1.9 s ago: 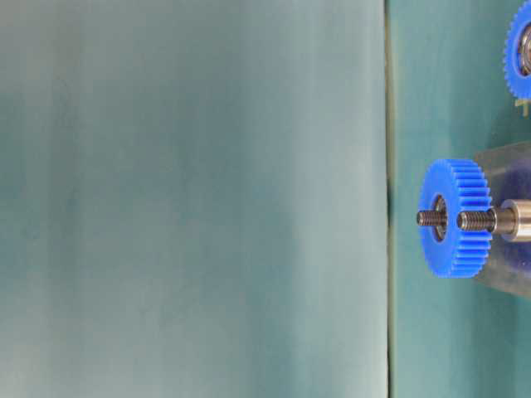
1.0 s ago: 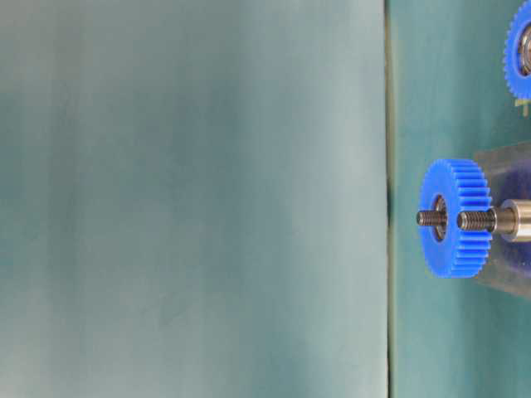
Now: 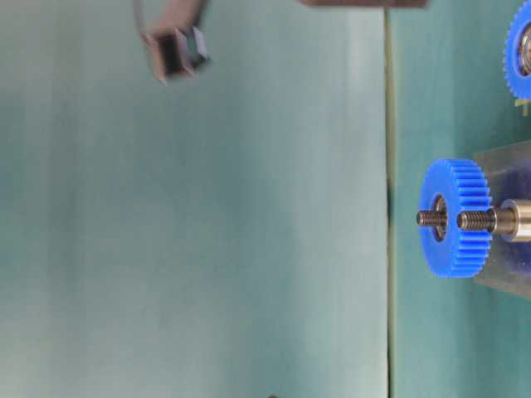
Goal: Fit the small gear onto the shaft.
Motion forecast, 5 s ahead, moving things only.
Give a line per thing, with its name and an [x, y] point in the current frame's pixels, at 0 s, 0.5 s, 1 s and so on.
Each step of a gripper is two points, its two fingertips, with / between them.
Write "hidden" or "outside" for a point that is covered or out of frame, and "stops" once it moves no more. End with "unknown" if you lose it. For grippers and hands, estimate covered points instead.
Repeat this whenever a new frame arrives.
small blue gear: [521, 50] [521, 50] [522, 50] [512, 61] [450, 125] [416, 173] [433, 190] [450, 207] [474, 220] [483, 221] [478, 220]
robot's right gripper: [436, 0]/outside [512, 51]/[479, 36] outside/[495, 35] outside/[515, 41] [465, 71]/[452, 63] [398, 197]/[392, 182] [434, 223]/[423, 206] [438, 212]/[427, 196] [445, 216]/[424, 186] [403, 235]/[401, 233] [434, 236]/[434, 236]

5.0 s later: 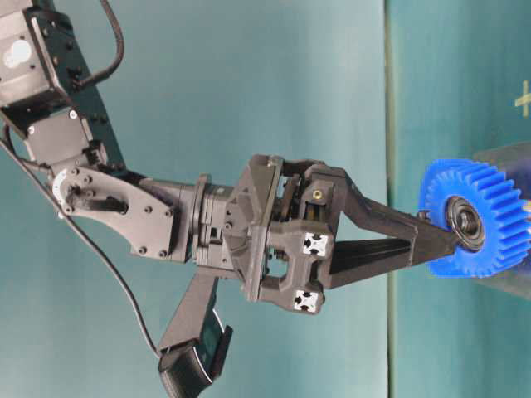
small blue gear: [478, 220] [484, 220] [490, 221] stops
robot's right gripper: [433, 235]/[433, 235] [439, 181]/[439, 181] [419, 180]/[419, 179] [418, 239]/[418, 239] [458, 158]/[457, 158] [409, 212]/[409, 211] [450, 209]/[450, 209] [485, 143]/[485, 143] [416, 176]/[416, 176] [460, 169]/[460, 168] [460, 113]/[460, 112]

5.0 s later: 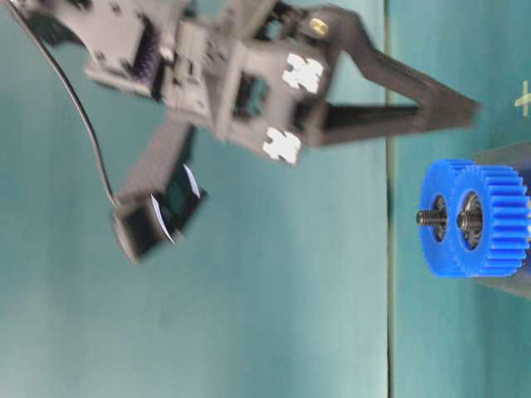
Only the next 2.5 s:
robot's right gripper: [464, 115]/[463, 115] [384, 85]/[384, 85] [390, 72]/[390, 72] [391, 73]/[390, 73] [385, 81]/[384, 82] [383, 104]/[383, 104]

